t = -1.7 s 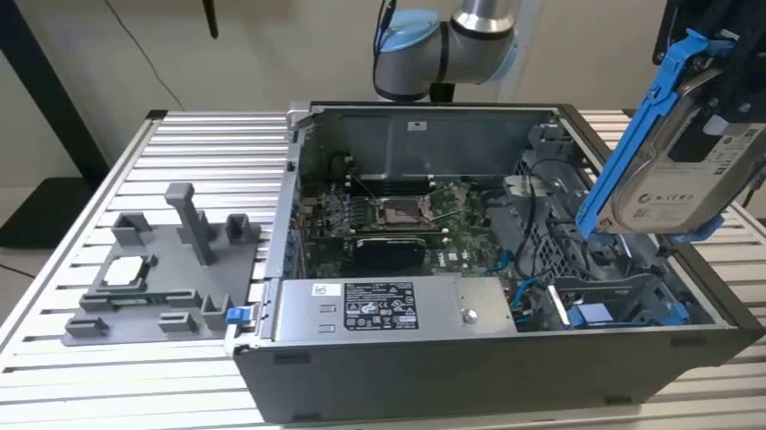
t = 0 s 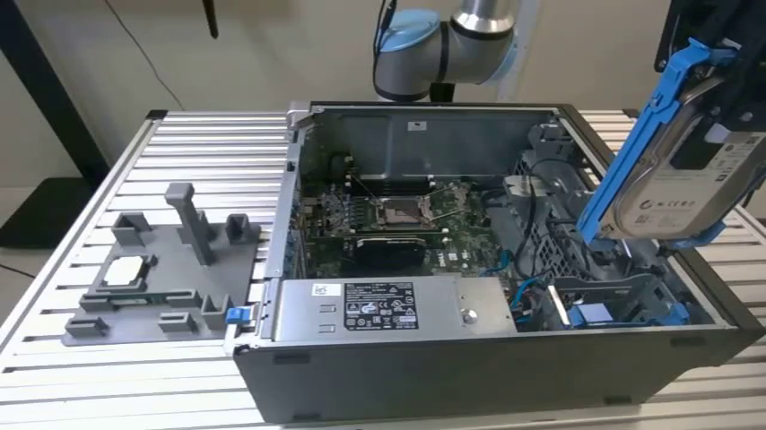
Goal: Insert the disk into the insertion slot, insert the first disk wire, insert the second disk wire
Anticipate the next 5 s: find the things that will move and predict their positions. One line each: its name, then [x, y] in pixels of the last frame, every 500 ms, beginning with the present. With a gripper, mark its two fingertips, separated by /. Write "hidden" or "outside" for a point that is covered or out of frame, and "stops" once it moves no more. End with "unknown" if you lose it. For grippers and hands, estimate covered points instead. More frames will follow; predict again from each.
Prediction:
hard disk in blue caddy: [683, 156] [682, 159] [682, 161] [680, 166] [676, 176] [672, 186] [669, 193] [668, 196] [665, 201] [662, 208] [660, 213]
gripper: [673, 154]/[673, 154] [671, 157]/[671, 157] [671, 157]/[671, 157] [668, 161]/[668, 161] [664, 172]/[664, 172] [661, 182]/[661, 182] [658, 190]/[658, 190] [658, 190]/[658, 190] [656, 195]/[656, 195] [653, 200]/[653, 200] [651, 204]/[651, 204]

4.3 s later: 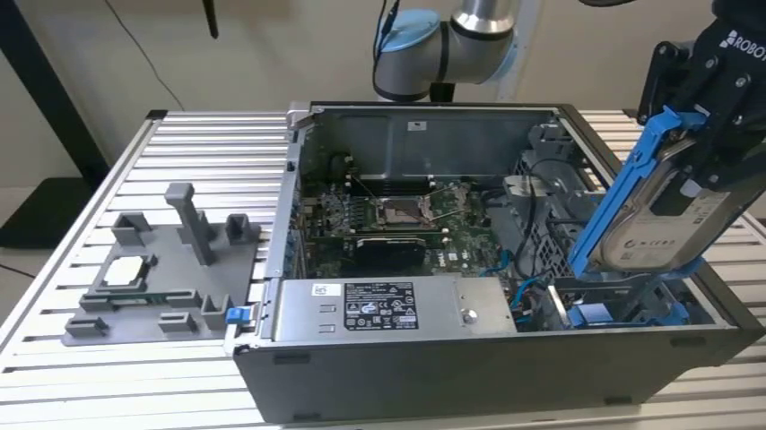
hard disk in blue caddy: [663, 205] [661, 211] [658, 217] [656, 223] [653, 230] [649, 238] [644, 245] [640, 252] [635, 260] [631, 268] [628, 277]
gripper: [654, 198]/[654, 198] [652, 203]/[652, 203] [650, 207]/[650, 207] [649, 212]/[649, 212] [646, 220]/[646, 220] [642, 227]/[642, 227] [637, 235]/[637, 235] [633, 240]/[633, 240] [627, 247]/[627, 247] [621, 255]/[621, 255] [619, 259]/[619, 259]

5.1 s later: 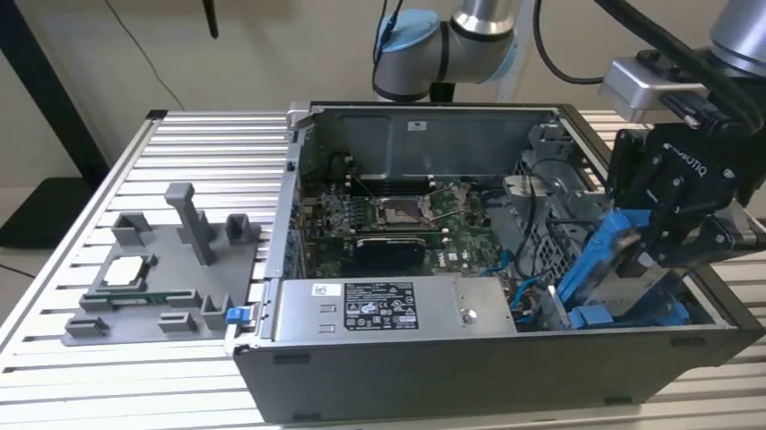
hard disk in blue caddy: [627, 278] [628, 278] [629, 278] [630, 278] [628, 277] [626, 275] [626, 273] [626, 272] [625, 274] [615, 290] [592, 327]
gripper: [613, 243]/[632, 269] [607, 208]/[661, 281] [608, 207]/[662, 280] [607, 205]/[660, 277] [603, 197]/[653, 268] [599, 188]/[646, 258] [611, 198]/[642, 243] [626, 225]/[626, 225] [626, 228]/[626, 228] [626, 232]/[626, 232] [611, 188]/[661, 263]

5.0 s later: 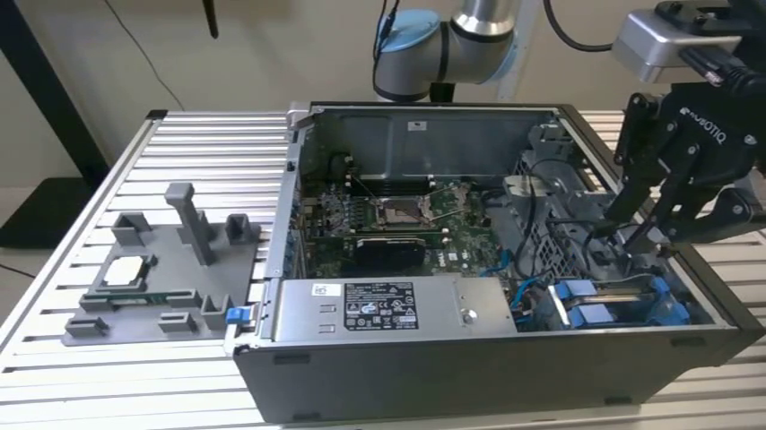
gripper: [611, 188]/[661, 263] [611, 184]/[662, 258] [607, 182]/[655, 254] [601, 180]/[646, 249] [600, 180]/[645, 249] [600, 180]/[645, 249] [600, 180]/[645, 248] [600, 180]/[645, 248] [601, 182]/[645, 250] [596, 184]/[640, 252] [592, 186]/[635, 254]

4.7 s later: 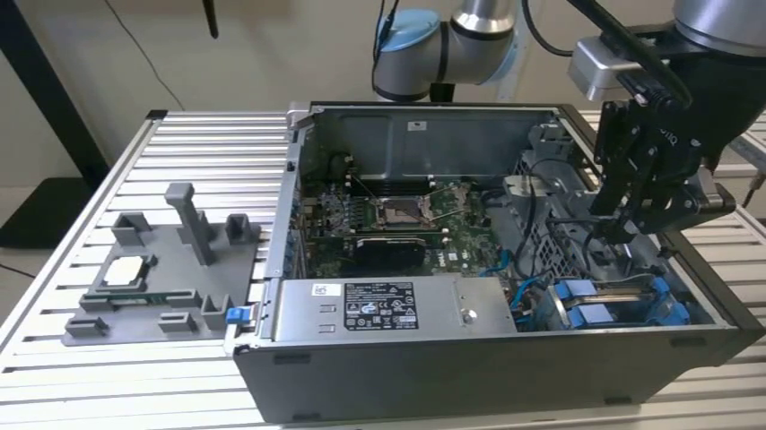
black disk wire: [571, 222] [571, 223] [571, 223] [571, 223] [573, 223] [576, 222] [581, 222] [585, 222] [589, 221] stops
gripper: [594, 185]/[637, 253] [595, 202]/[622, 245] [601, 230]/[601, 230] [602, 230]/[602, 230] [604, 231]/[604, 231] [610, 232]/[610, 232] [617, 234]/[617, 234] [624, 236]/[624, 236] [629, 238]/[629, 238] [634, 240]/[634, 240] [636, 240]/[636, 240]

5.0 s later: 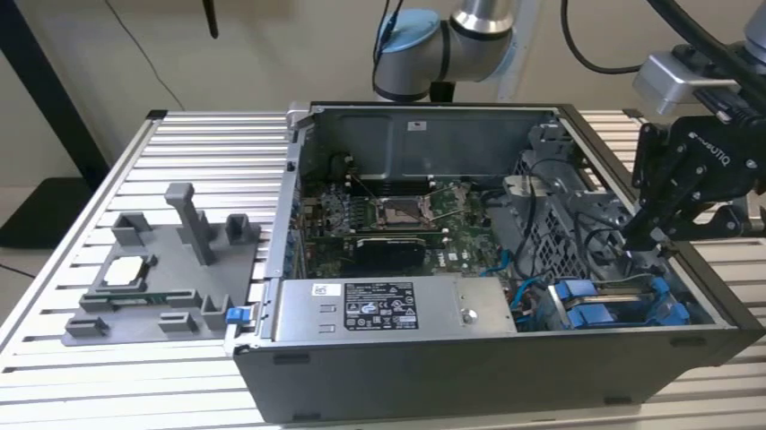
black disk wire: [592, 221] [592, 221] [592, 221] [594, 222] [597, 224] [600, 226] [600, 226] stops
gripper: [636, 240]/[636, 240] [636, 240]/[636, 240] [635, 241]/[635, 241] [635, 243]/[635, 243] [639, 248]/[639, 248] [643, 255]/[643, 255] [644, 260]/[644, 260] [644, 260]/[644, 260] [644, 263]/[644, 263] [644, 267]/[644, 267] [646, 270]/[646, 270]

